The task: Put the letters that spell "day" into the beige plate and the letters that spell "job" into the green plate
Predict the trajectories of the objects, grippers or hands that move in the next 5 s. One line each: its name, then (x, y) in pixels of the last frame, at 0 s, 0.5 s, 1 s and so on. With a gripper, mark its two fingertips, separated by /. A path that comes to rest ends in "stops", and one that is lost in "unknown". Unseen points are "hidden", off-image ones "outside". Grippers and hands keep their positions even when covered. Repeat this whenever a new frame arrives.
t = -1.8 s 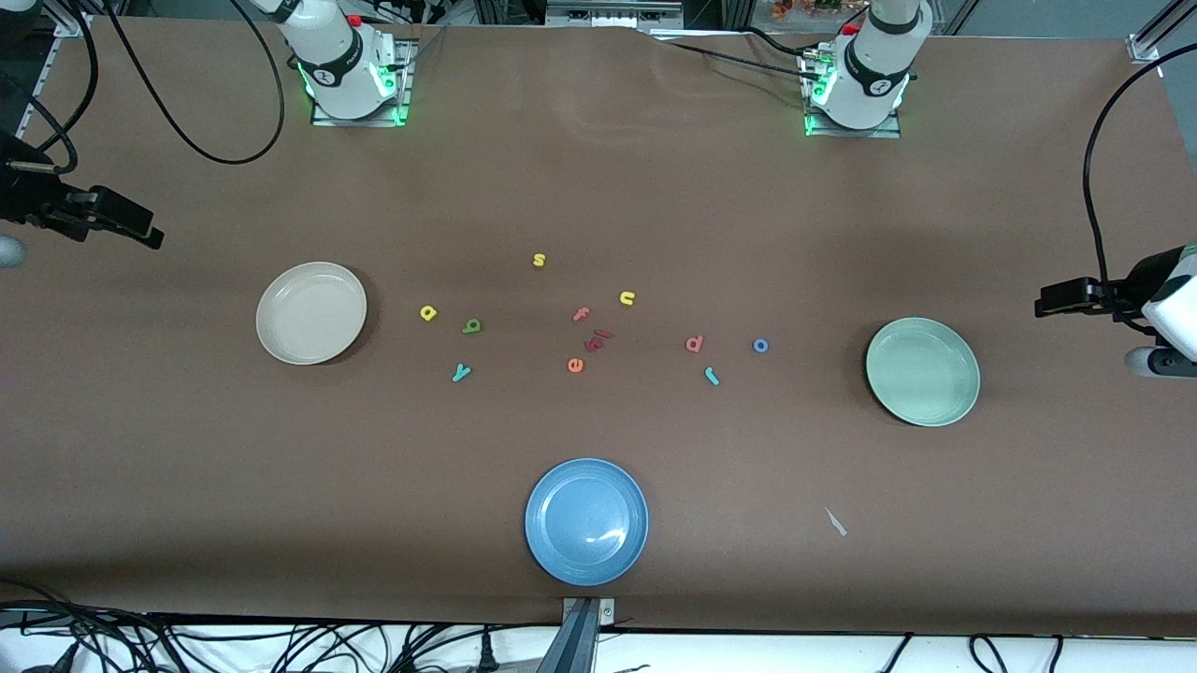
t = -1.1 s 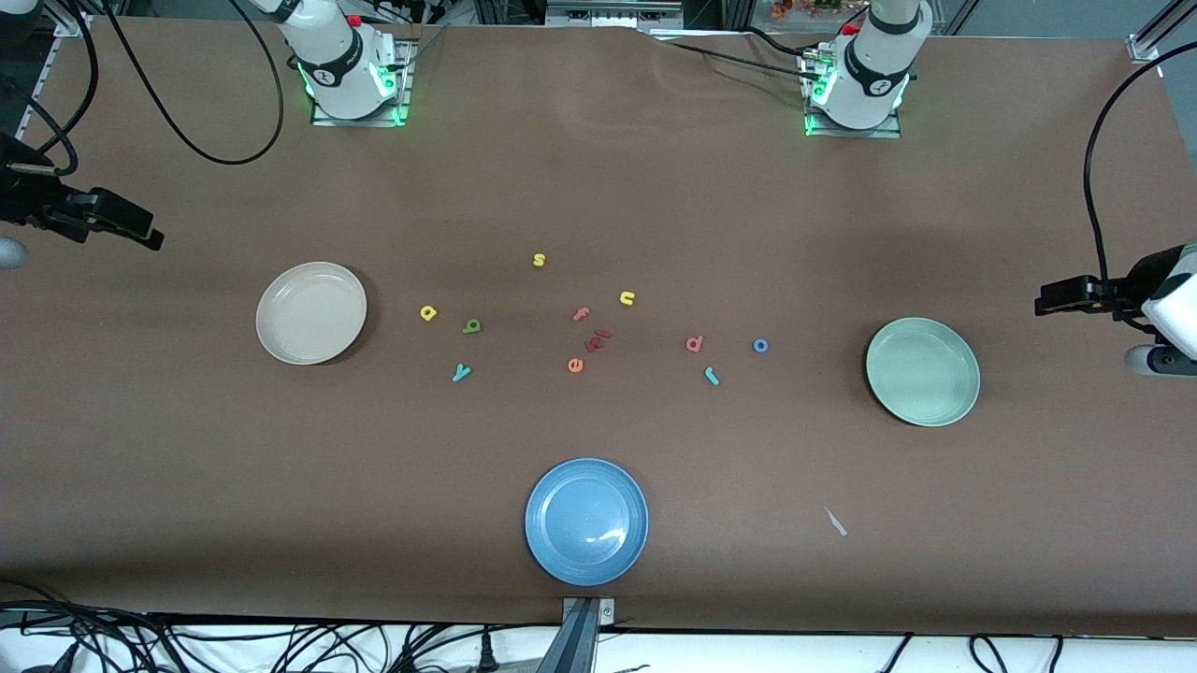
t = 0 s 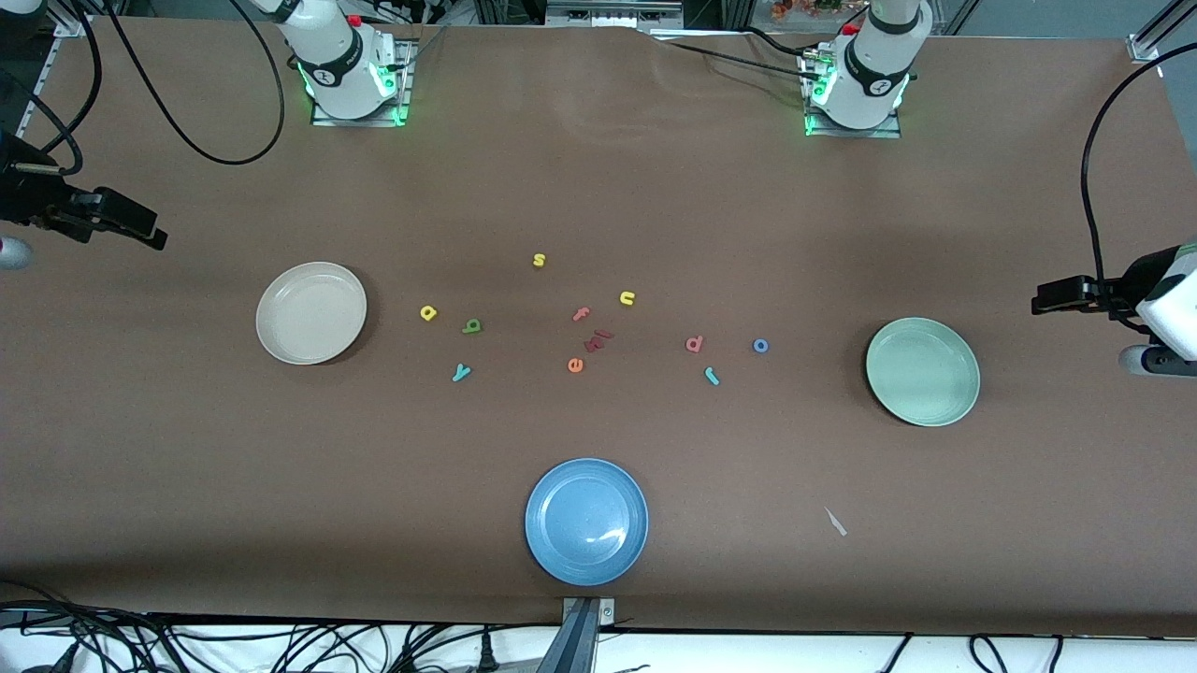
robot's left gripper: (1036, 306)/(1107, 311) (1034, 301)/(1105, 306) (1034, 301)/(1104, 306) (1034, 299)/(1104, 308) (1034, 299)/(1104, 308) (1033, 299)/(1103, 308) (1033, 299)/(1103, 308) (1033, 299)/(1102, 308) (1032, 299)/(1102, 308) (1015, 302)/(1084, 312) (927, 323)/(992, 322)

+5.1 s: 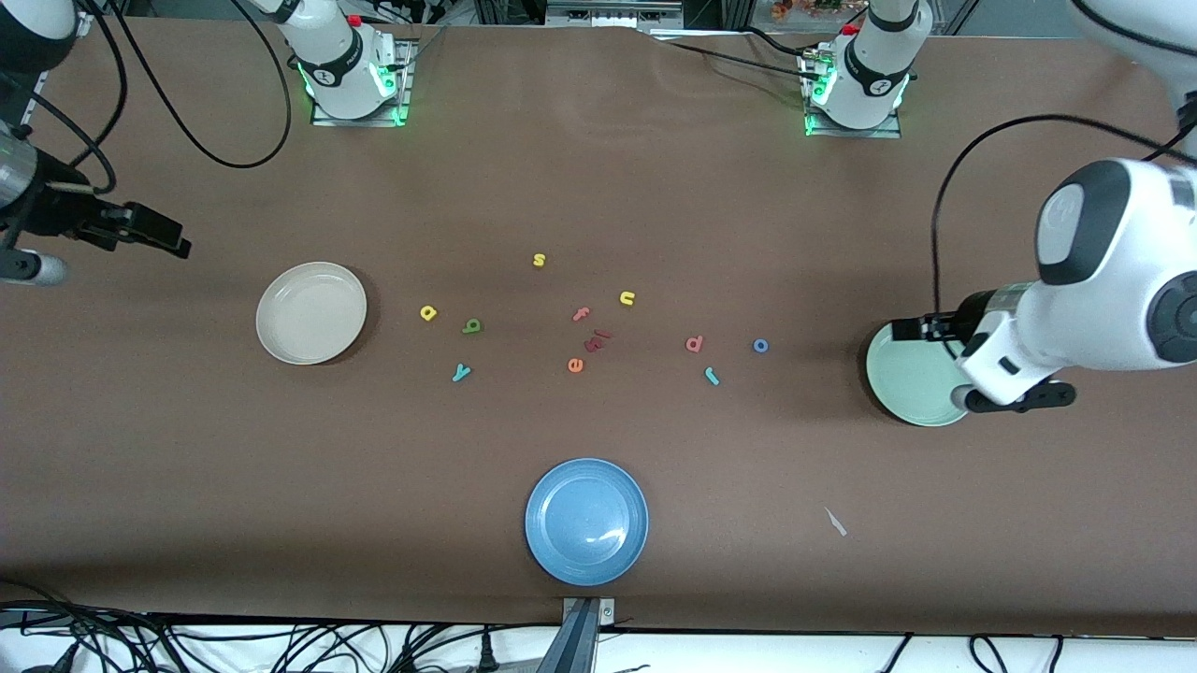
robot's left gripper: (898, 328)/(960, 324) (800, 355)/(851, 339) (749, 365)/(788, 346) (742, 353)/(773, 337) (750, 348)/(763, 342) (781, 344)/(793, 339) (890, 327)/(904, 323) (890, 344)/(903, 342) (884, 354)/(924, 347) (804, 362)/(849, 336) (723, 401)/(756, 366)
robot's right gripper: (118, 245)/(184, 251) (212, 262)/(275, 272) (304, 294)/(362, 305) (360, 299)/(405, 316) (395, 289)/(433, 311) (412, 297)/(440, 317) (416, 301)/(438, 317) (425, 310)/(435, 318) (390, 312)/(402, 319) (304, 327)/(318, 332) (303, 331)/(326, 339)

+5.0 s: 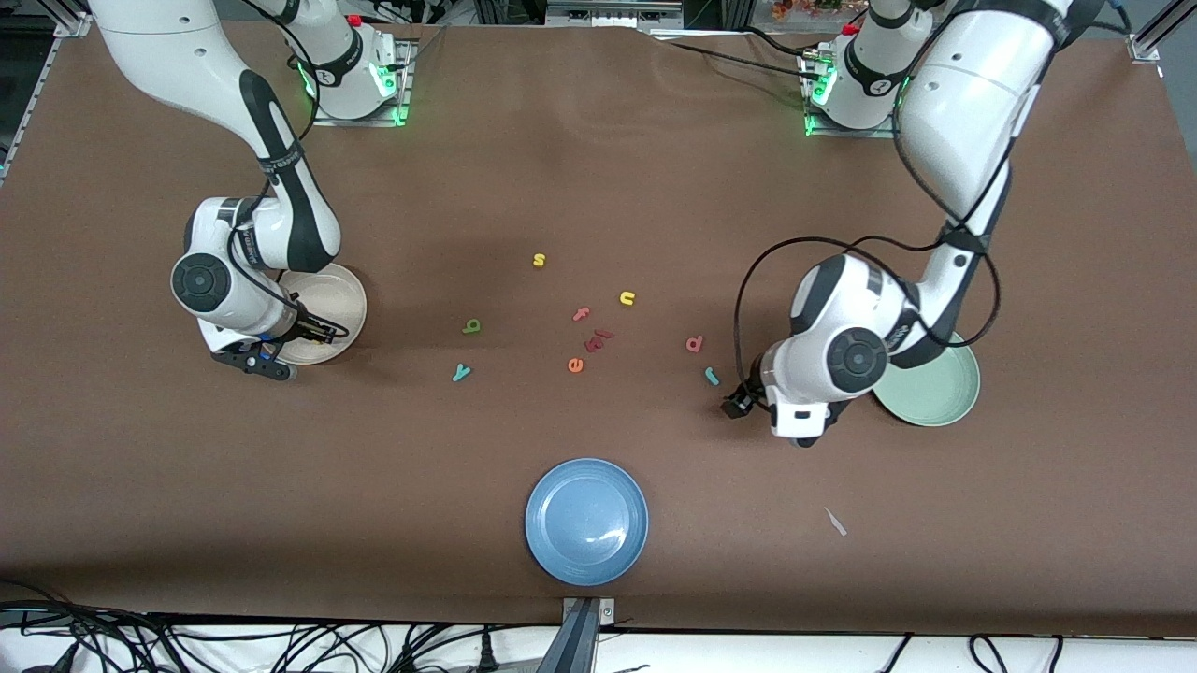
teal letter j: (711, 376) (711, 376) (711, 376) hidden hidden hidden hidden hidden hidden (916, 338) (916, 338)
robot's left gripper: (727, 400)/(760, 364) (703, 399)/(727, 373) (701, 389)/(716, 374) (705, 383)/(711, 377) (749, 377)/(752, 375) (892, 358)/(896, 356) (926, 350)/(930, 349) (907, 354)/(936, 344) (808, 349)/(858, 332) (692, 356)/(738, 343) (674, 348)/(717, 341)
robot's right gripper: (304, 332)/(325, 338) (286, 322)/(335, 336) (360, 314)/(412, 321) (424, 316)/(466, 323) (442, 319)/(480, 327) (460, 324)/(493, 331) (467, 328)/(484, 331) (458, 331)/(472, 334) (363, 336)/(380, 338) (303, 322)/(328, 324) (322, 335)/(373, 339)

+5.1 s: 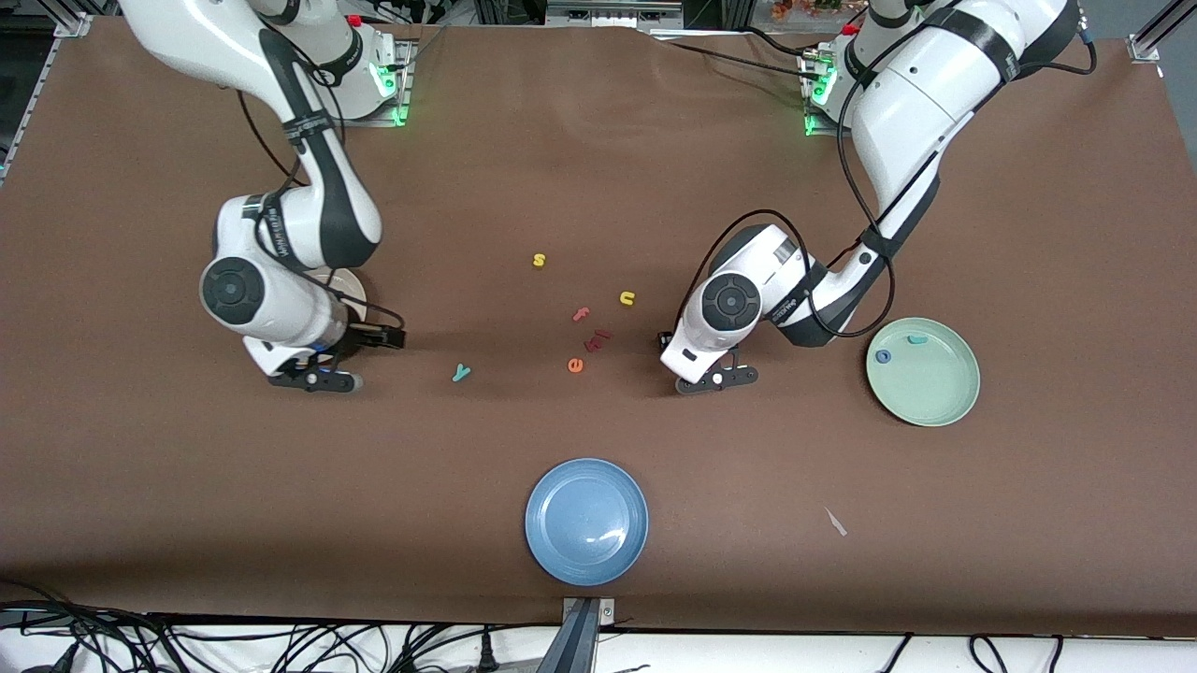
teal letter y: (460, 372) (460, 372) hidden hidden hidden hidden (350, 350) (342, 340) (332, 330) (324, 320) (324, 320)
robot's left gripper: (673, 346)/(715, 340) (675, 350)/(708, 344) (679, 349)/(703, 345) (684, 349)/(697, 347) (706, 359)/(719, 356) (827, 360)/(841, 355) (937, 370)/(951, 366) (929, 384)/(952, 377) (961, 401)/(1011, 381) (1023, 380)/(1085, 365) (1029, 354)/(1097, 344)
robot's right gripper: (348, 339)/(398, 344) (425, 358)/(461, 373) (445, 368)/(475, 382) (451, 373)/(469, 381) (457, 376)/(464, 379) (449, 373)/(455, 376) (359, 367)/(367, 368) (299, 338)/(306, 338) (292, 331)/(325, 333) (239, 321)/(296, 320) (185, 278)/(251, 276)

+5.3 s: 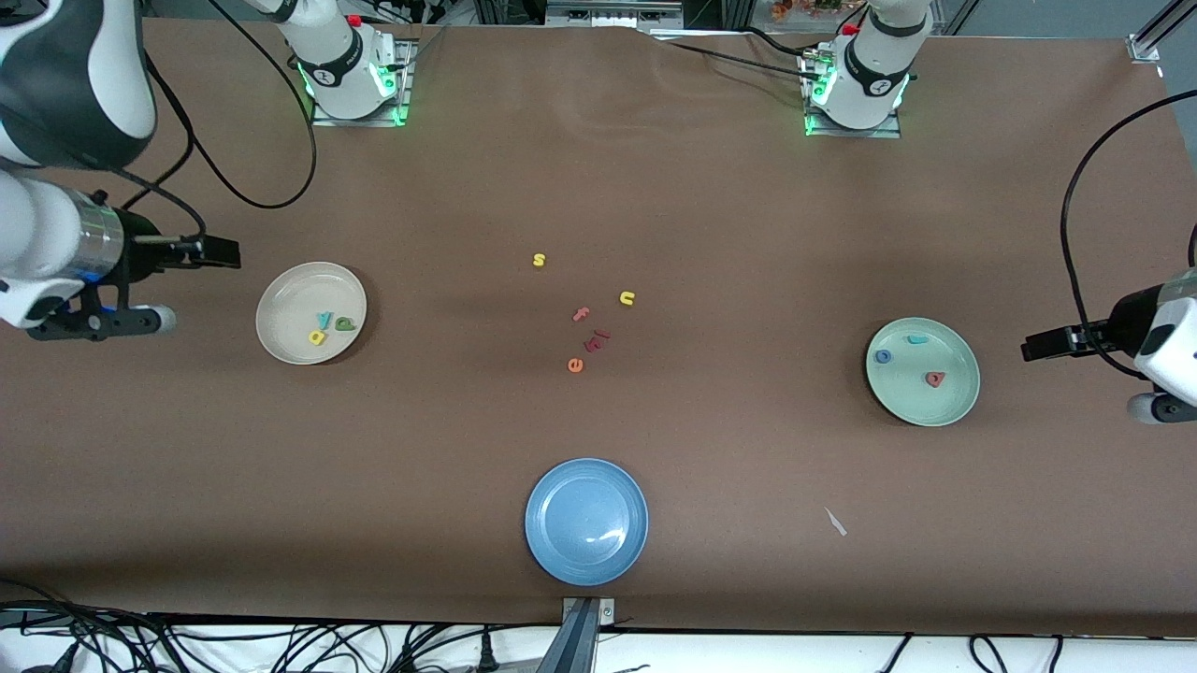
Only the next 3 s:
robot's left gripper: (1025, 351)/(1095, 343) (1005, 348)/(1074, 344) (1013, 342)/(1085, 340) (1015, 338)/(1088, 344) (1013, 338)/(1086, 344) (1004, 337)/(1076, 344) (995, 336)/(1066, 344)
robot's right gripper: (164, 264)/(234, 260) (98, 228)/(172, 228) (97, 221)/(170, 219) (94, 207)/(168, 206) (85, 210)/(160, 211) stops

